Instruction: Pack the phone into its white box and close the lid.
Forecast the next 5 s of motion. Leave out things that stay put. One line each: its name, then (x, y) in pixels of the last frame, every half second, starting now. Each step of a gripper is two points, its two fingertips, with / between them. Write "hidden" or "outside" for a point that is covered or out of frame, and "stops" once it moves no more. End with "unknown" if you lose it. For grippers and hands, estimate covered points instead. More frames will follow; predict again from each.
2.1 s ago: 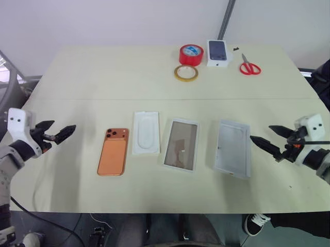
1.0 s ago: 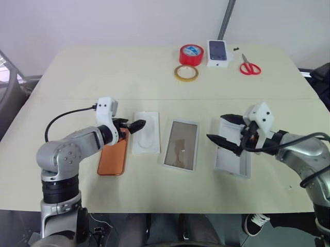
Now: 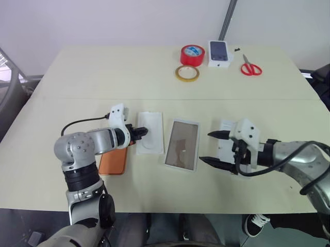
white moulded insert tray: (150, 133) (146, 125) (142, 115) (145, 111) (157, 124) (164, 137) stops
white box base with brown interior: (181, 145) (182, 143) (180, 141) (169, 141) (166, 139) stops
left gripper: (147, 130)/(140, 136) (138, 123)/(138, 128) (133, 114)/(132, 117) (136, 110)/(134, 113) (149, 121)/(147, 126) (160, 126)/(154, 129) (144, 128)/(132, 123) (132, 137)/(118, 125) (121, 139)/(105, 131) (111, 140)/(93, 140) (123, 149)/(105, 151)
right gripper: (199, 157)/(207, 134) (188, 164)/(193, 149) (179, 165)/(181, 161) (174, 164)/(175, 157) (184, 151)/(187, 133) (188, 142)/(192, 128) (170, 129)/(172, 126) (157, 128)/(158, 126) (151, 132)/(152, 130) (137, 140)/(138, 138) (131, 152)/(132, 149)

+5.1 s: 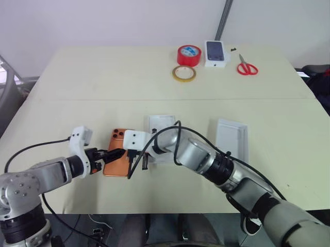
orange phone: (119, 152) (121, 151) (119, 152) (122, 148) (138, 134) (164, 132) (165, 135) (165, 138) (165, 138) (186, 144) (208, 150)
white box base with brown interior: (163, 139) (164, 139) (163, 139) (166, 139) (166, 139) (166, 139) (166, 139) (166, 139) (166, 139) (186, 144) (208, 151)
white box lid with orange phone picture: (232, 148) (232, 148) (232, 148) (233, 148) (233, 148) (233, 148) (233, 148) (233, 148) (233, 148) (242, 151) (253, 155)
left gripper: (125, 150)/(107, 153) (129, 153)/(115, 157) (122, 149)/(113, 155) (119, 146)/(115, 149) (135, 132)/(131, 135) (161, 129)/(157, 133) (152, 127)/(148, 131) (145, 128)/(142, 131) (148, 138)/(146, 140) (170, 144)/(169, 146) (192, 149)/(190, 151)
right gripper: (130, 154)/(130, 151) (132, 154)/(132, 151) (131, 153)/(131, 151) (142, 142)/(142, 140) (170, 123)/(171, 121) (199, 122)/(200, 121) (197, 125)/(198, 123) (194, 129)/(195, 127) (182, 142)/(183, 140) (200, 147)/(200, 145) (221, 153)/(222, 151)

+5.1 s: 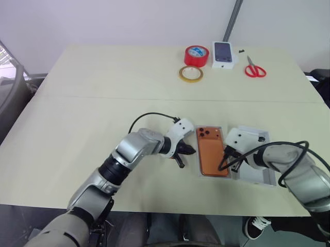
white box lid with orange phone picture: (255, 155) (255, 155) (258, 154) (253, 125) (186, 127) (181, 140) (203, 150) (203, 150) (212, 150) (216, 149) (217, 150)
left gripper: (196, 150)/(194, 152) (176, 143)/(174, 145) (173, 147)/(171, 149) (164, 138)/(163, 140) (156, 128)/(154, 130) (171, 137)/(170, 139) (202, 143)/(200, 144) (169, 142)/(168, 144) (189, 145)/(187, 147) (198, 145)/(196, 147) (197, 138)/(196, 140)
right gripper: (225, 154)/(226, 152) (234, 150)/(245, 135) (234, 151)/(243, 146) (234, 124)/(240, 125) (176, 121)/(181, 125) (178, 128)/(183, 131) (226, 125)/(230, 128) (227, 147)/(228, 143) (229, 147)/(230, 144) (230, 147)/(230, 145) (236, 147)/(237, 145)

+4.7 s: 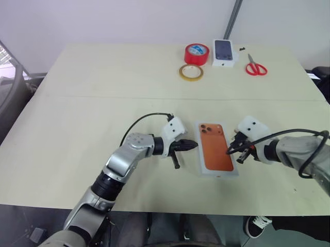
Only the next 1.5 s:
left gripper: (198, 144)/(196, 146) (197, 134)/(195, 136) (202, 142)/(201, 144) (162, 122)/(160, 124)
right gripper: (230, 147)/(230, 145) (239, 147)/(241, 145) (228, 170)/(230, 168) (235, 138)/(237, 136)

